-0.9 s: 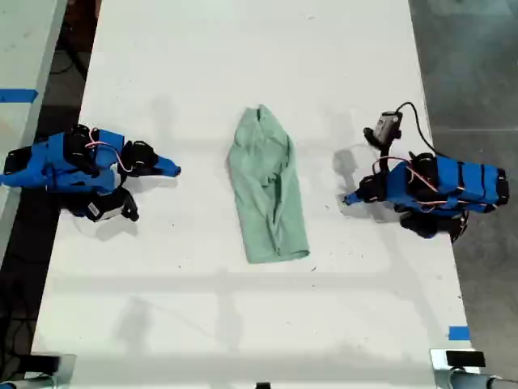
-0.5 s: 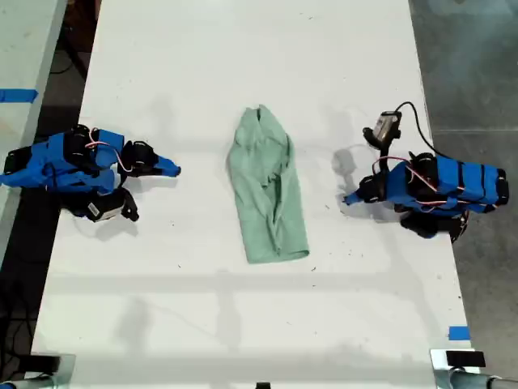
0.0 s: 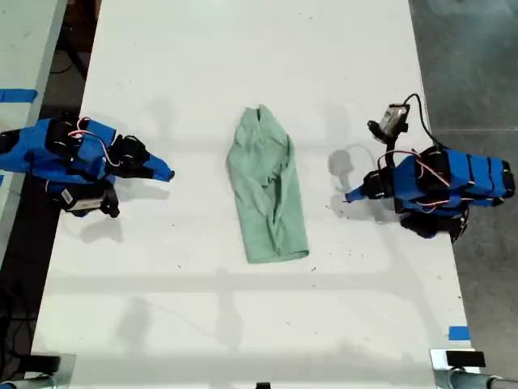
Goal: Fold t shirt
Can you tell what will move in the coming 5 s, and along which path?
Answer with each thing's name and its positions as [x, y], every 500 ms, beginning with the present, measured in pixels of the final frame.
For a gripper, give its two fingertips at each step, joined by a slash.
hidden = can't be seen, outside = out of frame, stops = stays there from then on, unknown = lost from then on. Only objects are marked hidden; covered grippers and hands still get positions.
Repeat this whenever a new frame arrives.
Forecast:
green t-shirt: [268, 186] [268, 186] [268, 186] [268, 188] [265, 188] [261, 181] [256, 173] [255, 167] stops
robot's left gripper: [174, 181]/[174, 181] [221, 220]/[228, 220] [249, 246]/[257, 247] [255, 261]/[256, 261] [249, 260]/[249, 260] [241, 262]/[242, 262] [235, 209]/[235, 209] [236, 154]/[237, 154] [224, 159]/[233, 158] [211, 122]/[214, 122] [156, 146]/[156, 146]
robot's right gripper: [350, 200]/[349, 200] [325, 215]/[311, 219] [313, 234]/[296, 240] [313, 238]/[296, 244] [305, 244]/[301, 245] [290, 251]/[289, 251] [272, 200]/[270, 200] [273, 144]/[272, 144] [286, 151]/[281, 151] [300, 134]/[282, 133] [346, 167]/[345, 167]

